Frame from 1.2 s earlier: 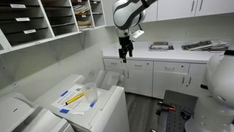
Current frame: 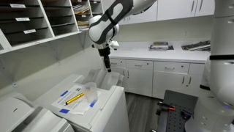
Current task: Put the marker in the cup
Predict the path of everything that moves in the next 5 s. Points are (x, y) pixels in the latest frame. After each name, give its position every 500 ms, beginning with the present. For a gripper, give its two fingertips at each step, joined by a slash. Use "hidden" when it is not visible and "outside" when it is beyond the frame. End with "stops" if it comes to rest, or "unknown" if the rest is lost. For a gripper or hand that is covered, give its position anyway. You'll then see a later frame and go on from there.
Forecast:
yellow marker: (78, 97) (78, 97) (78, 97) (78, 97) (78, 97) (78, 97) (78, 97) (77, 96) (78, 89) (84, 80) (83, 72)
gripper: (109, 66)/(110, 71) (98, 72)/(103, 76) (95, 74)/(102, 77) (95, 74)/(102, 77) (88, 79)/(95, 83) (87, 84)/(94, 88) (86, 88)/(92, 91) (87, 90)/(88, 91) (87, 82)/(88, 82) (89, 71)/(91, 71) (84, 62)/(86, 62)

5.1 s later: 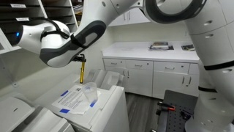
yellow marker: (83, 71) (82, 66) (81, 68) (84, 72) (87, 79) (88, 87) (90, 88) stops
gripper: (83, 61)/(85, 61) (81, 56)/(83, 56) (79, 57)/(81, 57) (80, 61)/(82, 60) (84, 69)/(86, 68) (85, 77)/(87, 77) (87, 78)/(89, 77) (84, 78)/(92, 76) (79, 79)/(90, 76) (73, 77)/(86, 76) (72, 80)/(85, 80)

